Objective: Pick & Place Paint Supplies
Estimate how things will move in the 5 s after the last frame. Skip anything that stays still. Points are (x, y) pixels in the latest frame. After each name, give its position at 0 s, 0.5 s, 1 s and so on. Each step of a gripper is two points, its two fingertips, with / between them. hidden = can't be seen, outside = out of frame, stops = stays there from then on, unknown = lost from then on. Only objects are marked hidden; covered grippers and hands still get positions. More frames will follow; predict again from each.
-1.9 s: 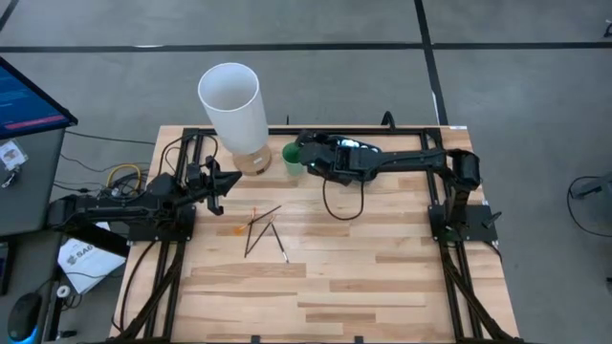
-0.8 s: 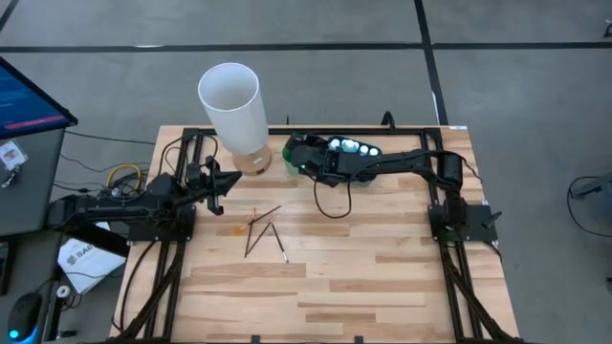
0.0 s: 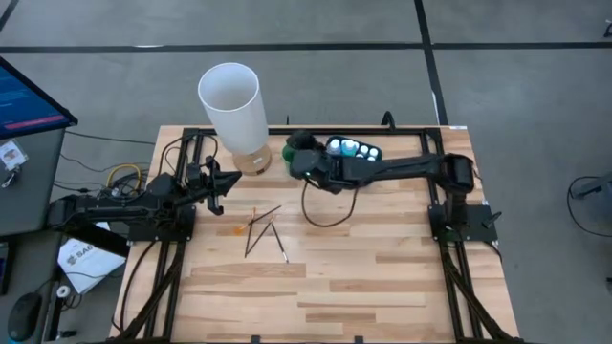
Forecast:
black paintbrush with silver ferrule: (280, 243) (280, 243) (280, 243) (280, 243) (280, 243) (280, 243) (279, 243) (279, 243) (295, 238) (312, 211) (321, 171)
robot's right gripper: (305, 135)/(302, 132) (294, 170)/(297, 164) (289, 240)/(291, 231) (290, 259)/(295, 245) (289, 263)/(294, 249) (285, 261)/(292, 248) (286, 262)/(293, 250) (293, 256)/(295, 252) (315, 249)/(316, 248) (323, 218)/(323, 218) (330, 173)/(330, 173)

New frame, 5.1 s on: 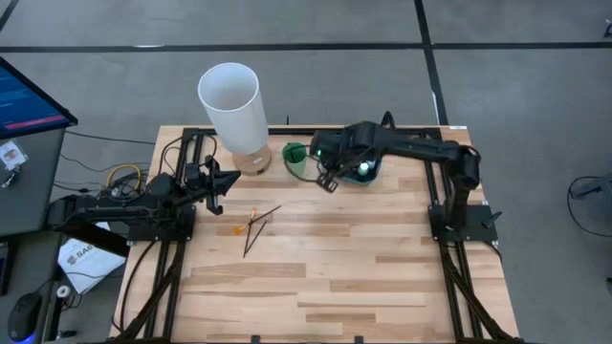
black paintbrush with silver ferrule: (323, 163) (317, 159) (312, 155) (308, 154) (307, 156) (306, 155) (309, 153) (305, 152) (299, 153) (295, 154) (295, 159)
robot's right gripper: (333, 168)/(333, 168) (332, 164)/(332, 164) (325, 159)/(325, 159) (321, 158)/(321, 158) (316, 164)/(316, 164) (314, 158)/(314, 158) (319, 158)/(319, 158) (317, 156)/(317, 156) (311, 165)/(311, 165) (310, 160)/(311, 160) (311, 160)/(315, 160)

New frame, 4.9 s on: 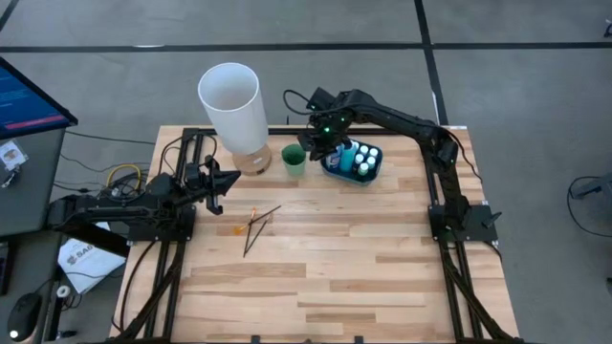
fan brush with orange bristles: (258, 218) (258, 218) (258, 218) (258, 218) (258, 218) (259, 218) (262, 220) (265, 223) (248, 183) (252, 179) (252, 179)
black paintbrush with orange tip: (249, 233) (249, 233) (249, 233) (249, 233) (249, 233) (249, 233) (251, 233) (252, 232) (272, 225) (296, 219) (306, 195)
black paintbrush with tan tip: (258, 233) (258, 233) (258, 233) (258, 233) (258, 233) (258, 233) (258, 232) (258, 231) (244, 206) stops
robot's right gripper: (311, 160)/(314, 160) (292, 182)/(293, 179) (266, 224)/(264, 213) (273, 221)/(270, 208) (271, 223)/(267, 213) (269, 222)/(266, 214) (270, 222)/(267, 216) (272, 219)/(272, 216) (288, 223)/(288, 222) (304, 214)/(304, 214) (312, 170)/(312, 170)

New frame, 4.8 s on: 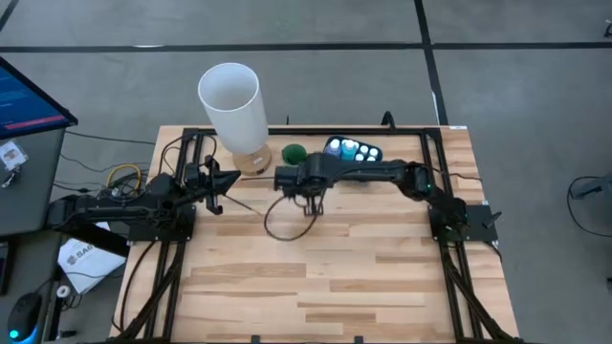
black paintbrush with orange tip: (308, 204) (304, 182) (304, 159) (308, 145) (308, 144) (308, 144) (308, 143) (305, 146) (299, 152) stops
robot's right gripper: (309, 188)/(309, 188) (321, 147)/(321, 147) (331, 140)/(331, 140) (331, 134)/(331, 134) (327, 129)/(327, 129) (320, 129)/(320, 129) (317, 135)/(317, 135) (317, 137)/(317, 137) (317, 140)/(313, 137) (315, 148)/(312, 141) (284, 194)/(285, 186)

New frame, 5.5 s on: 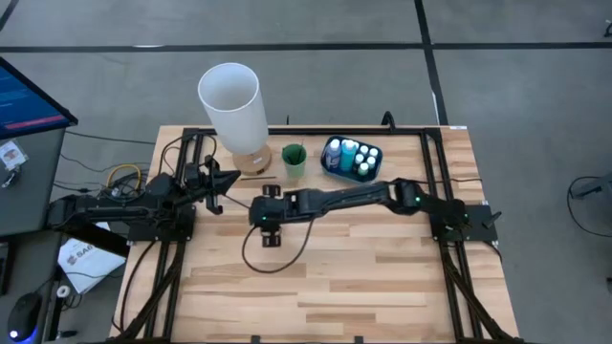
black paintbrush with tan tip: (242, 204) (242, 204) (242, 204) (242, 204) (257, 210) (274, 212) (297, 203) (334, 202) (347, 213) stops
robot's right gripper: (258, 220)/(258, 212) (256, 211)/(257, 204) (257, 216)/(259, 209) (264, 214)/(265, 212) (270, 218)/(270, 218) (291, 214)/(291, 214) (304, 189)/(304, 189) (317, 166)/(317, 166) (347, 195)/(349, 191) (347, 226)/(358, 218) (346, 239)/(356, 233)

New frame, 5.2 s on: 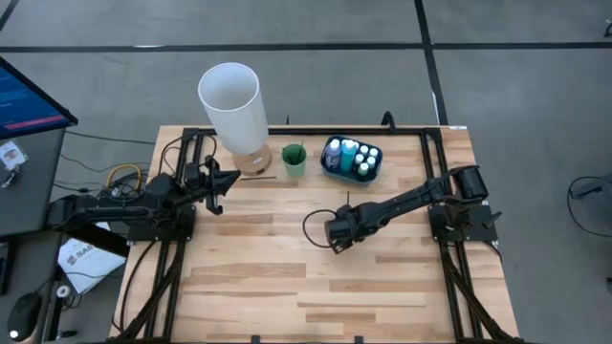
black paintbrush with tan tip: (347, 214) (347, 210) (349, 218) (354, 224) (358, 225) (342, 209) (317, 207) (301, 218) stops
robot's right gripper: (346, 239)/(356, 234) (353, 235)/(353, 235) (358, 243)/(358, 243) (366, 243)/(366, 243) (358, 227)/(358, 227) (341, 213)/(341, 213) (330, 195)/(330, 195) (309, 198)/(309, 197) (276, 209)/(280, 201) (273, 213)/(276, 205) (274, 213)/(277, 205)

